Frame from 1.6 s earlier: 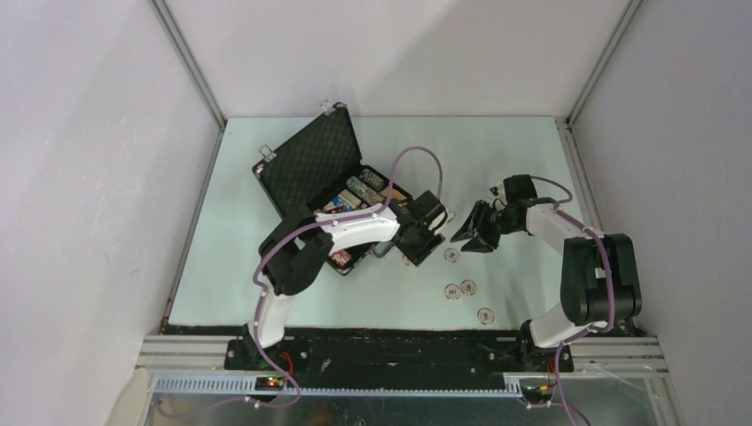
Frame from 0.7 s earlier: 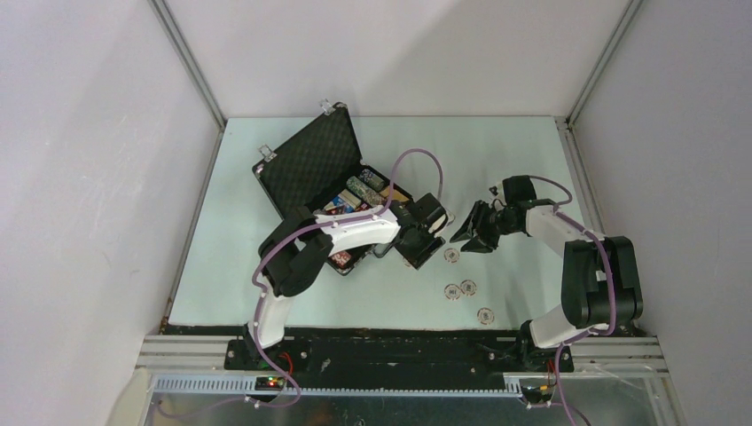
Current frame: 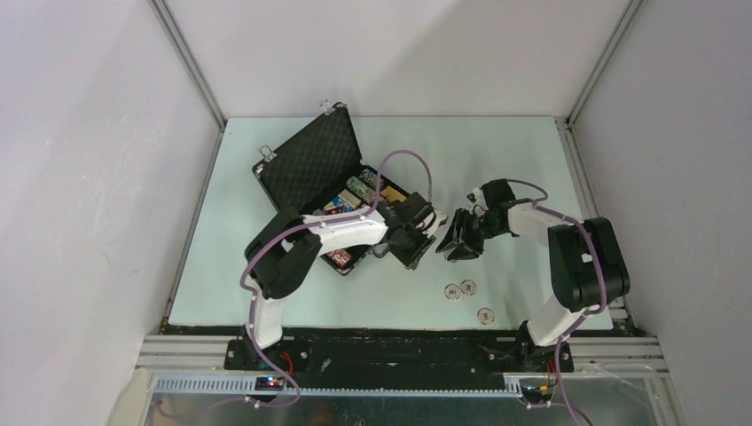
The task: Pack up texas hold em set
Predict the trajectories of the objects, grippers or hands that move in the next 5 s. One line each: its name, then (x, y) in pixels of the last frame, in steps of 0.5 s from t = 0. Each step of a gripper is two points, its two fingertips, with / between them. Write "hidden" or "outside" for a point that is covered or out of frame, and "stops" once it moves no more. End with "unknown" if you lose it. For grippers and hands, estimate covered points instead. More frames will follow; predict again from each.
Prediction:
robot's left gripper: (407, 259)/(415, 266) (409, 258)/(416, 263) (393, 249)/(411, 264) (398, 255)/(413, 269) (404, 256)/(415, 268) (400, 254)/(415, 269) (402, 258)/(414, 270) (403, 259)/(414, 270) (404, 260)/(413, 269) (402, 262)/(409, 269) (406, 255)/(412, 261)
robot's right gripper: (437, 250)/(447, 257) (424, 247)/(432, 255) (425, 248)/(433, 255) (431, 245)/(439, 252) (440, 242)/(448, 249) (442, 241)/(450, 248) (442, 241)/(450, 248) (442, 241)/(450, 248) (445, 241)/(453, 248) (447, 250)/(456, 258) (438, 249)/(446, 257)

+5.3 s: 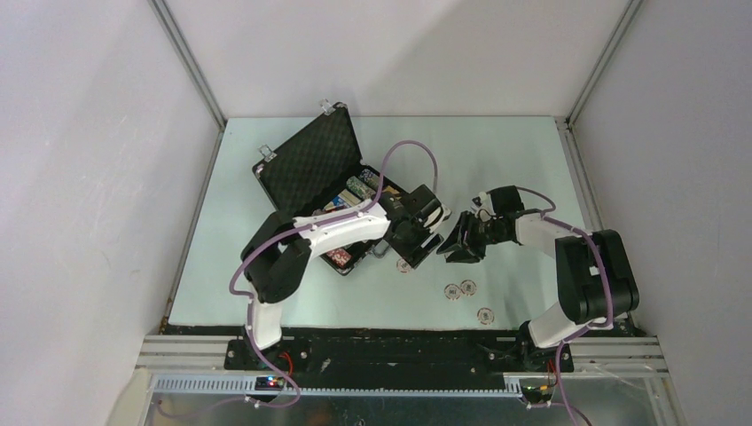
robot's left gripper: (398, 247)/(416, 265) (399, 256)/(413, 270) (395, 255)/(409, 269) (401, 261)/(407, 268) (398, 260)/(405, 267) (398, 254)/(407, 263) (368, 244)/(395, 259) (309, 217)/(341, 217) (285, 216)/(318, 212) stops
robot's right gripper: (437, 251)/(445, 259) (444, 250)/(452, 257) (446, 254)/(454, 262) (445, 253)/(453, 260) (429, 256)/(437, 264) (423, 249)/(431, 256) (420, 248)/(438, 256) (388, 239)/(416, 230) (384, 256)/(404, 244) (387, 262)/(404, 250) (394, 259)/(404, 252)

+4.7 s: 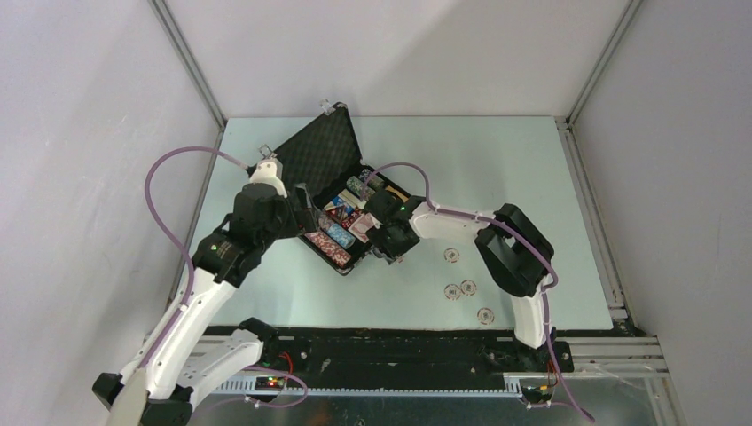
white poker chip: (396, 255) (397, 255) (398, 255) (398, 255) (400, 257) (411, 254) (429, 249) (437, 246) stops
robot's left gripper: (284, 217)/(317, 212) (289, 216)/(321, 212) (300, 217)/(330, 213) (297, 218)/(327, 214) (293, 218)/(324, 214) (304, 214)/(335, 212) (323, 194)/(352, 197) stops
robot's right gripper: (390, 262)/(404, 251) (397, 259)/(406, 253) (409, 267)/(432, 256) (391, 260)/(411, 248) (392, 258)/(403, 250) (418, 259)/(428, 253) (431, 245)/(453, 238) (428, 249)/(447, 242) stops

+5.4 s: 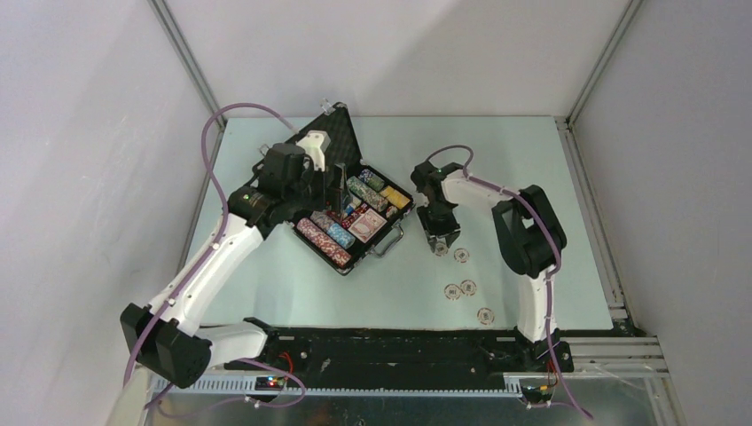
white poker chip: (439, 247) (457, 242) (462, 249) (462, 250) (462, 253) (462, 253) (461, 255) (458, 269) (456, 289) stops
white poker chip: (461, 255) (461, 255) (461, 255) (461, 255) (461, 255) (461, 255) (460, 257) (458, 270) (456, 290) stops
robot's left gripper: (322, 193)/(351, 198) (326, 196)/(355, 201) (326, 196)/(355, 201) (327, 196)/(355, 201) (327, 196)/(356, 201) (327, 196)/(356, 201) (327, 196)/(356, 200) (326, 202)/(355, 206) (324, 210)/(352, 214) stops
robot's right gripper: (436, 249)/(448, 246) (453, 243)/(465, 242) (457, 253)/(469, 252) (456, 254)/(469, 252) (451, 256)/(473, 253) (455, 256)/(470, 254) (455, 258)/(468, 256) (452, 267)/(465, 265) (450, 293)/(463, 290) (446, 293)/(459, 291) (444, 295)/(462, 291)

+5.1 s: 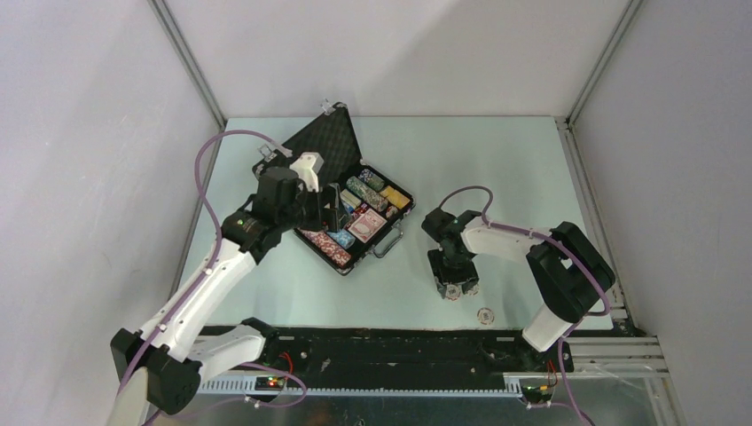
white poker chip: (452, 291) (452, 291) (454, 291) (454, 282) (452, 268) (434, 243) (417, 223) (410, 218) (401, 210) (391, 211) (391, 212)
white poker chip: (452, 292) (452, 292) (454, 292) (454, 283) (452, 270) (434, 244) (417, 224) (410, 219) (401, 211) (390, 212) (390, 213)
robot's left gripper: (322, 213)/(350, 217) (323, 215)/(351, 218) (324, 216)/(351, 219) (325, 216)/(352, 219) (333, 218)/(360, 222) (371, 221)/(393, 225) (394, 222)/(411, 228) (405, 219)/(414, 221) (401, 211)/(401, 211) (384, 206)/(384, 206) (377, 209)/(377, 209)
robot's right gripper: (444, 295)/(462, 291) (445, 296)/(462, 293) (446, 296)/(460, 294) (447, 288)/(460, 286) (450, 278)/(464, 278) (425, 237)/(437, 244) (409, 214)/(418, 227) (402, 215)/(409, 228) (417, 196)/(434, 226) (462, 199)/(481, 226) (462, 201)/(481, 226)

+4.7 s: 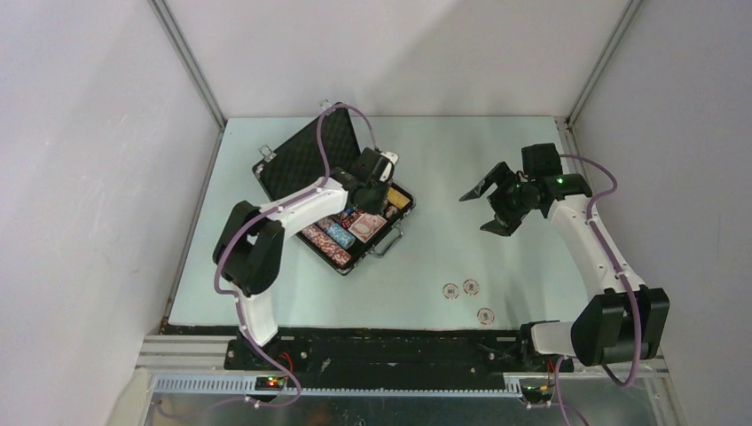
robot's left gripper: (378, 210)/(378, 210) (380, 205)/(380, 205) (385, 209)/(386, 210) (382, 209)/(393, 215) (377, 210)/(399, 222) (362, 212)/(390, 226) (356, 218)/(383, 234) (357, 219)/(383, 236) (356, 219)/(382, 237) (354, 225)/(380, 242) (354, 225)/(380, 241)
robot's right gripper: (462, 200)/(481, 226) (462, 201)/(481, 226) (464, 201)/(482, 226) (464, 201)/(482, 226) (465, 225)/(494, 246) (468, 275)/(496, 286) (470, 304)/(498, 311) (471, 309)/(502, 317) (472, 305)/(496, 313) (470, 303)/(490, 309) (446, 298)/(451, 301)

